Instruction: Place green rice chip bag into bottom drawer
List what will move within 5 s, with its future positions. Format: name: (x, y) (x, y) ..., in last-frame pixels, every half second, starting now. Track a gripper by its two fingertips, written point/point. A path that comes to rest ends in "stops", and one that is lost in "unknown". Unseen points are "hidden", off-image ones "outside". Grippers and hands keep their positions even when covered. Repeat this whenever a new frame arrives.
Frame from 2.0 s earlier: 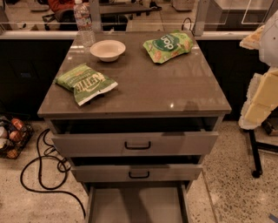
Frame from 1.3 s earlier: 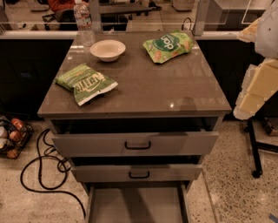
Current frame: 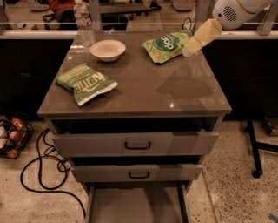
robot gripper with yellow fingers: (186, 54)/(215, 14) (182, 52)/(211, 14) (171, 48)/(205, 20) (164, 46)/(205, 28) (164, 47)/(208, 29) (162, 48)/(205, 30) (158, 51)/(198, 32) (157, 55)/(192, 33) (157, 54)/(191, 32) (159, 47)/(197, 33) (164, 33)/(210, 34)

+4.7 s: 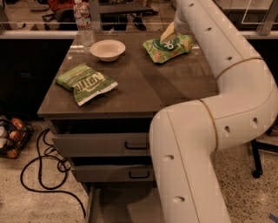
robot gripper with yellow fingers: (161, 42)/(203, 34) (166, 28)/(213, 34) (166, 24)/(214, 36) (165, 25)/(211, 40) (165, 27)/(205, 47) (165, 28)/(201, 53) (161, 29)/(197, 52) (154, 29)/(191, 51) (151, 30)/(188, 51) (152, 34)/(188, 53) (156, 38)/(188, 54)

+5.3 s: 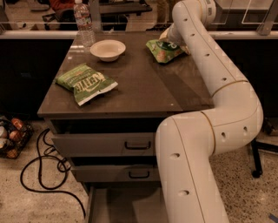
green rice chip bag: (169, 47) (169, 47) (169, 47) (169, 47) (169, 47) (169, 47) (169, 47) (172, 38) (176, 30) (181, 18) (183, 10)
robot gripper with yellow fingers: (160, 40)/(188, 54) (162, 42)/(183, 52) (162, 42)/(182, 51) (162, 42)/(182, 51) (162, 42)/(182, 51) (162, 42)/(182, 51) (162, 42)/(181, 51) (167, 33)/(185, 42) (171, 24)/(189, 33) (177, 10)/(194, 19) (179, 1)/(196, 10)

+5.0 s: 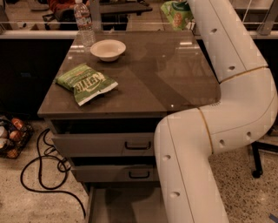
green rice chip bag: (183, 10) (183, 6) (188, 10) (194, 12) (201, 15) (204, 10) (206, 3) (203, 1) (207, 1) (212, 1) hidden
robot gripper with yellow fingers: (179, 1)/(196, 10) outside (185, 0)/(201, 9) (190, 2)/(208, 11) (196, 4)/(214, 13) (199, 1)/(217, 9) outside outside outside outside outside

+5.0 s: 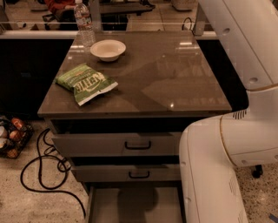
green rice chip bag: hidden hidden hidden hidden hidden hidden hidden (201, 2) (199, 3) (196, 1) (195, 1)

